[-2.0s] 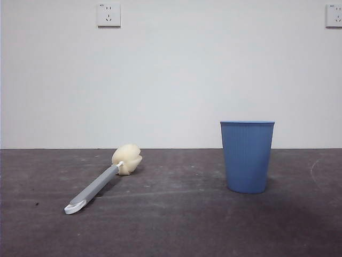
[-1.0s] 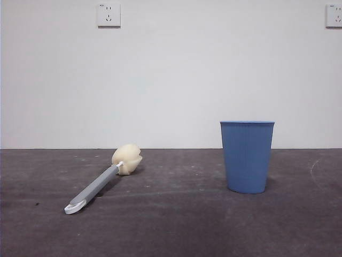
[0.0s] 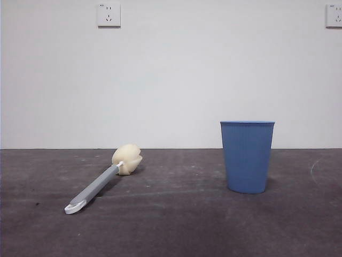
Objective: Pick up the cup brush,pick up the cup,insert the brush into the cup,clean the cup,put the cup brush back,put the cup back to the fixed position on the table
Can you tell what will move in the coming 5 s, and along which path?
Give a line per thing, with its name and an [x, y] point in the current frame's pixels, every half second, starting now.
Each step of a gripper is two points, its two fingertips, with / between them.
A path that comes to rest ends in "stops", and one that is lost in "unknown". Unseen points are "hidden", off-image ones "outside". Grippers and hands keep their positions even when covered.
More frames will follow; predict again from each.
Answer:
sponge cup brush with gray handle: [107, 176] [107, 176] [107, 176] [107, 176] [107, 176] [114, 177] [115, 148] [88, 78] [78, 55] [78, 57] [76, 58]
left gripper: outside outside [33, 102]/[79, 70] [62, 163]/[111, 156] [75, 190]/[107, 190] [83, 198]/[100, 201] [80, 164]/[95, 167] [41, 92]/[55, 94] [16, 71]/[29, 71] [9, 73]/[22, 72] [8, 74]/[21, 73]
right gripper: outside outside outside outside outside outside outside [279, 72]/[323, 112] [265, 128]/[312, 150] [233, 169]/[278, 177] [222, 175]/[264, 179]

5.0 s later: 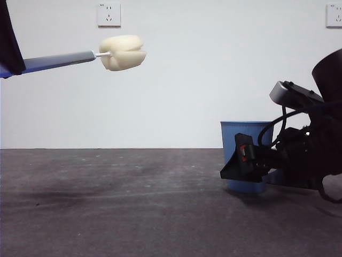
sponge cup brush with gray handle: [76, 58] [74, 59] [73, 64] [79, 67] [95, 74] [117, 87] [129, 105] [149, 113] [122, 118] [111, 114] [118, 112]
blue ribbed plastic cup: [247, 156] [250, 154] [253, 148] [262, 119] [279, 88] [281, 102] [266, 104] [232, 123] [226, 125] stops
left gripper: [7, 74]/[21, 73] [7, 75]/[20, 73] [0, 79]/[10, 79] [0, 82]/[3, 82] outside [12, 103]/[21, 107] [23, 114]/[31, 119] [65, 107]/[73, 112] [12, 104]/[15, 108] outside [1, 98]/[9, 102]
right gripper: [221, 175]/[263, 179] [227, 176]/[258, 177] [230, 172]/[261, 173] [248, 149]/[280, 146] [286, 124]/[312, 104] [311, 135]/[311, 95] [303, 134]/[288, 88] [272, 147]/[252, 102] [264, 150]/[246, 104] stops

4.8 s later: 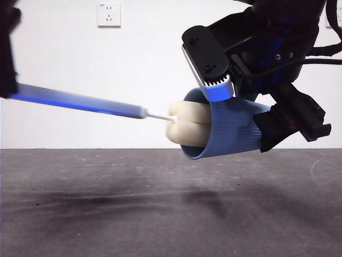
sponge cup brush with gray handle: [119, 109] [118, 115] [109, 113] [81, 79] [108, 95] [124, 154] [122, 172] stops
blue ribbed plastic cup: [224, 124] [223, 124] [221, 124] [225, 96] [256, 17] [284, 0] [289, 0] [262, 0] [242, 76] [234, 134] [236, 151]
left gripper: [2, 93]/[9, 96] [1, 105]/[8, 109] [0, 115]/[7, 119] outside [68, 101]/[83, 104] [94, 166]/[109, 170] [94, 191]/[109, 195] [89, 160]/[135, 155] outside outside outside
right gripper: [262, 150]/[246, 103] [261, 151]/[245, 104] [259, 152]/[246, 105] [252, 130]/[259, 90] [238, 69]/[279, 49] outside outside [229, 13]/[278, 21] [223, 106]/[262, 106] [216, 160]/[249, 160] [217, 177]/[250, 176]

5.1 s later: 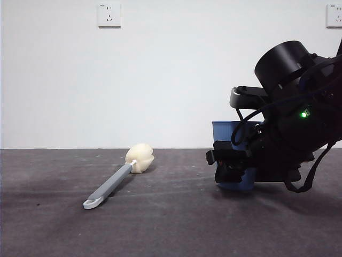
right gripper: [217, 180]/[250, 179] [216, 186]/[267, 182] [253, 140]/[313, 158] outside outside outside outside outside outside outside outside

